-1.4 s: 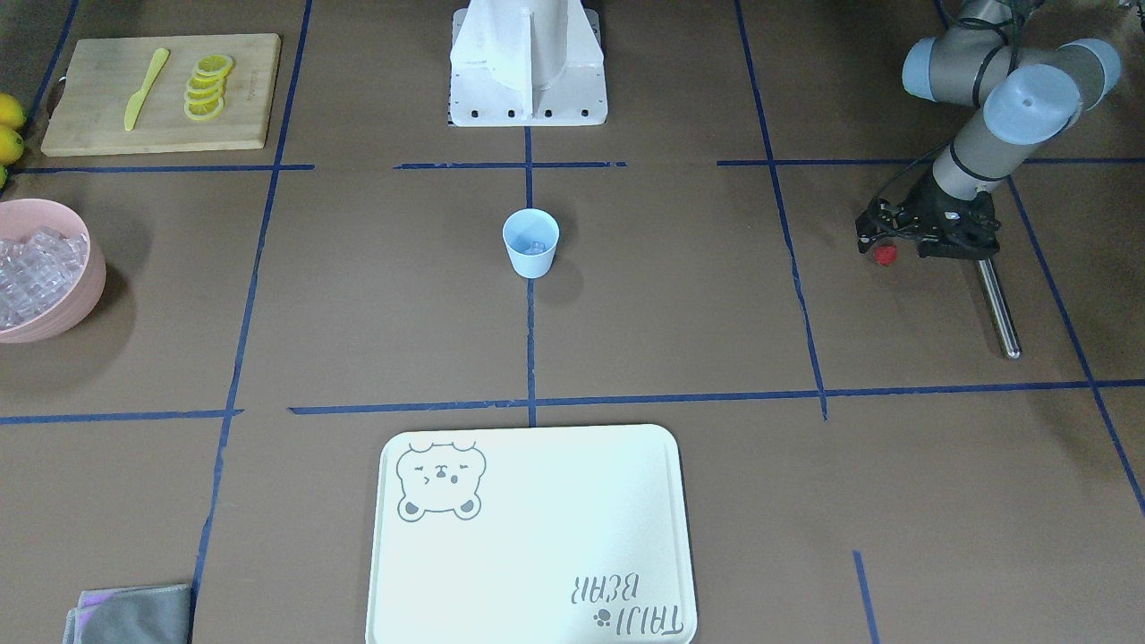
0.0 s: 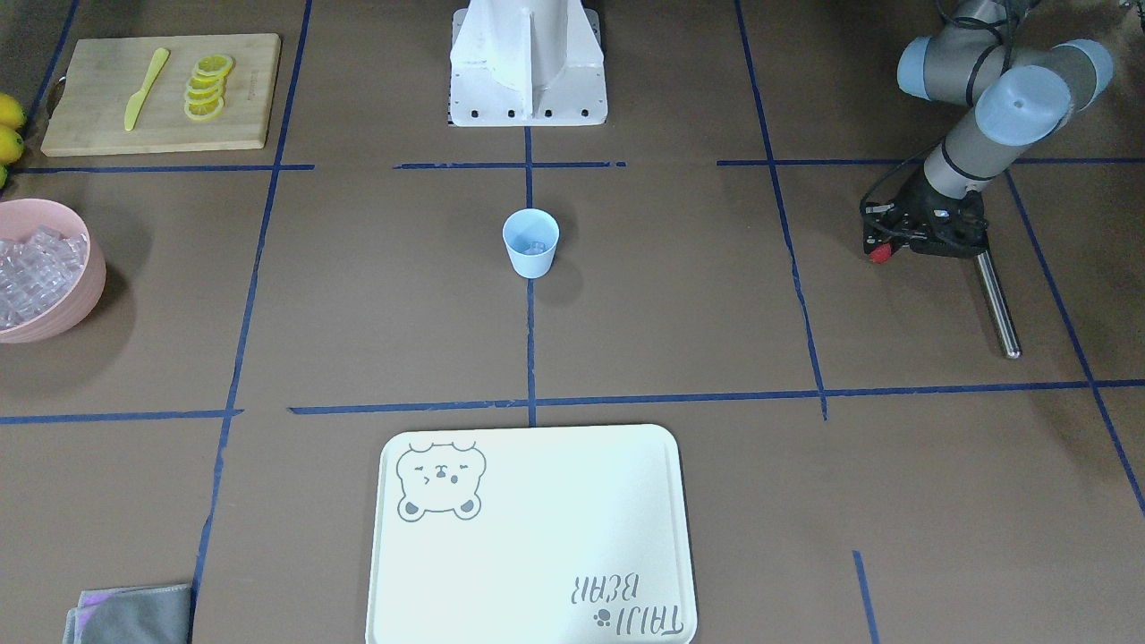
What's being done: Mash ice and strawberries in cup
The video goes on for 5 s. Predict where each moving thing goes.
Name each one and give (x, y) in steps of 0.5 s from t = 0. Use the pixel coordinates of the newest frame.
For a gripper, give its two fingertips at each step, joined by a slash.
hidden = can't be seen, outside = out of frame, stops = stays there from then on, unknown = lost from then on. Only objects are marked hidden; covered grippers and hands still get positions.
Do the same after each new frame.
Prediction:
red strawberry: (880, 252) (826, 245) (771, 237) (716, 230) (652, 230) (587, 230) (531, 232) (527, 240) stops
robot's left gripper: (879, 253)/(862, 251) (870, 251)/(851, 249) (809, 252)/(789, 250) (665, 213)/(643, 213) (571, 210)/(550, 211) (533, 213)/(511, 215) (547, 210)/(499, 215) (586, 213)/(519, 218) (755, 268)/(687, 266) (952, 295)/(880, 293) (1065, 301)/(993, 296)

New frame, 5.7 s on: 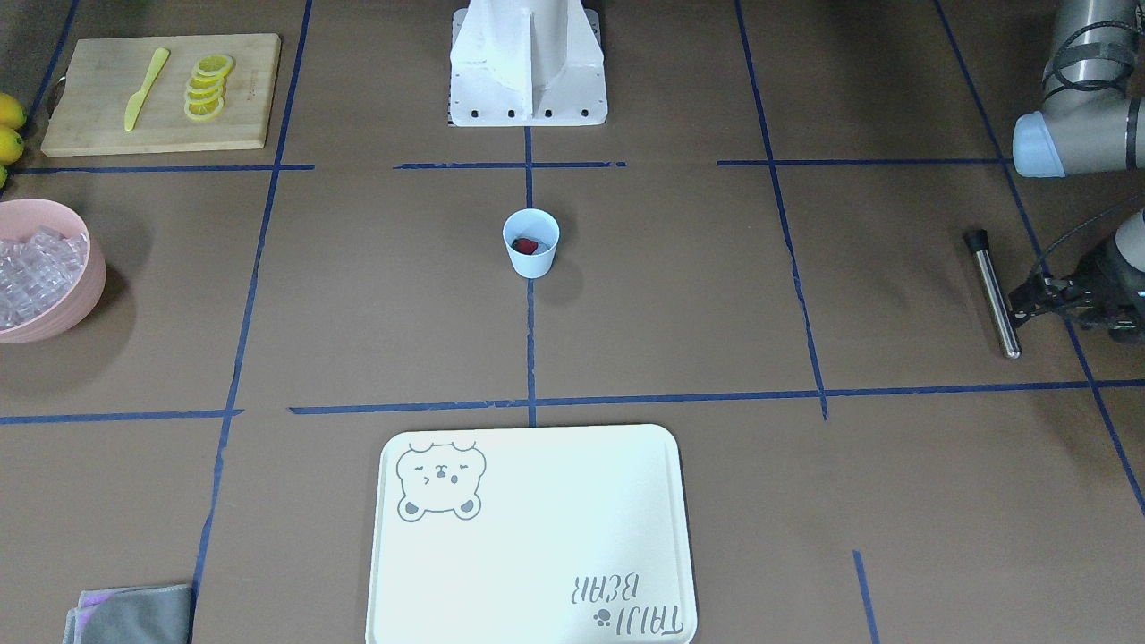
steel muddler with black tip: (993, 292) (993, 292) (993, 292) (993, 292) (993, 292) (992, 292) (990, 293) (979, 294) (945, 298) (923, 301) (800, 280)
robot's left gripper: (1073, 330)/(1011, 329) (1065, 337)/(1006, 337) (1037, 337)/(980, 335) (1020, 332)/(965, 329) (1020, 329)/(965, 327) (1022, 326)/(968, 323) (1013, 326)/(972, 325) (994, 329)/(977, 328) (969, 333)/(951, 328) (919, 334)/(900, 322) (794, 310)/(777, 293)

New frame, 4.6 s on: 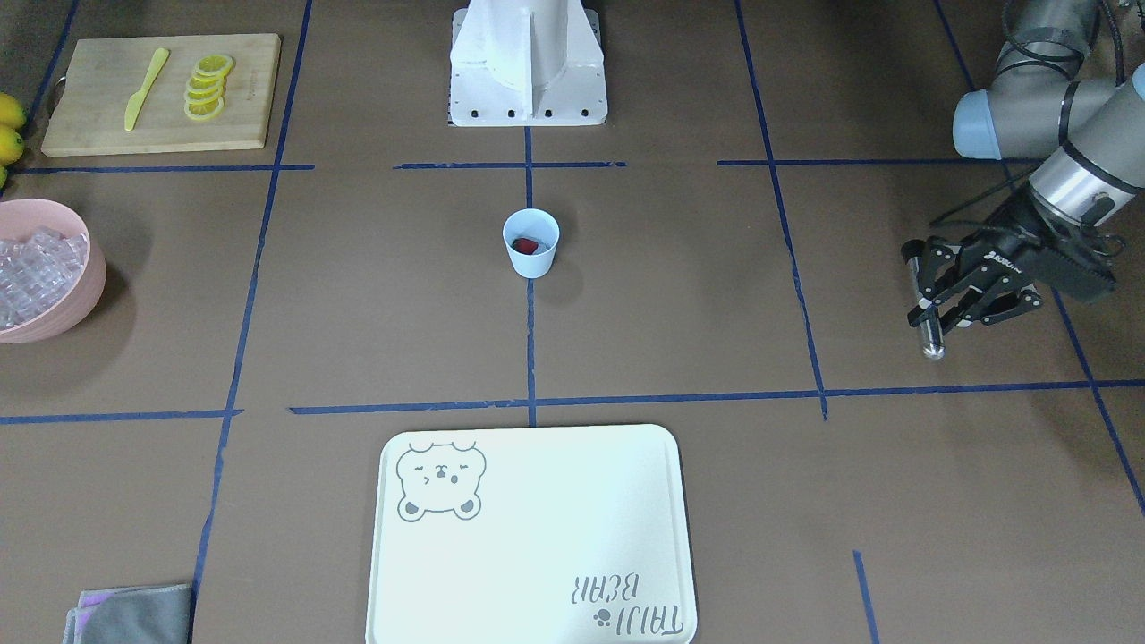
steel muddler with black tip: (923, 301) (765, 274) (643, 248) (597, 224) (551, 200) (518, 187) (522, 204) (527, 215) (531, 222) (536, 229) (558, 229)
robot's left gripper: (907, 330)/(888, 317) (759, 306)/(741, 288) (603, 241)/(590, 219) (533, 182)/(524, 159) (502, 168)/(493, 147) (507, 189)/(496, 169) (510, 209)/(500, 190) (509, 217)/(499, 199) (510, 214)/(498, 194) (524, 238)/(511, 218) (538, 254)/(522, 237)

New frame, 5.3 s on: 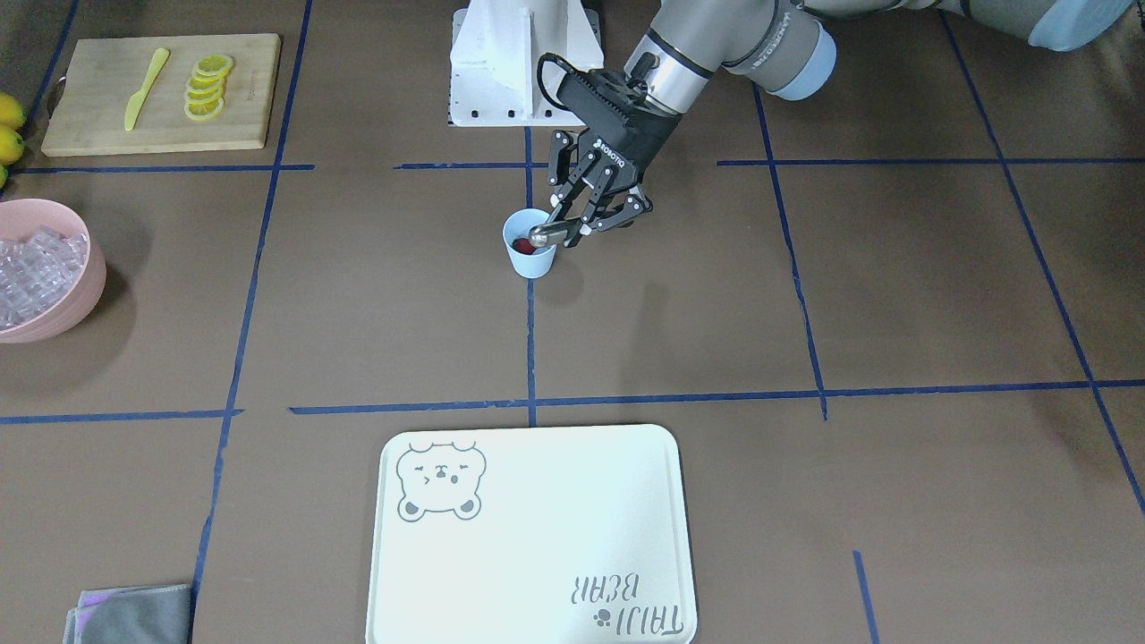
steel muddler with black tip: (571, 229) (706, 225) (841, 221) (956, 220) (992, 230) (1028, 240) (1035, 253) (1030, 267) (1025, 279) stops
robot's left gripper: (562, 249)/(546, 234) (664, 242)/(647, 228) (805, 249)/(784, 240) (970, 260)/(947, 258) (1014, 281)/(992, 279) (1045, 277)/(1025, 277) (1051, 290)/(1033, 292) (1053, 300)/(1032, 302) (1070, 298)/(1011, 302) (1093, 290)/(1032, 286) outside/(1138, 244)

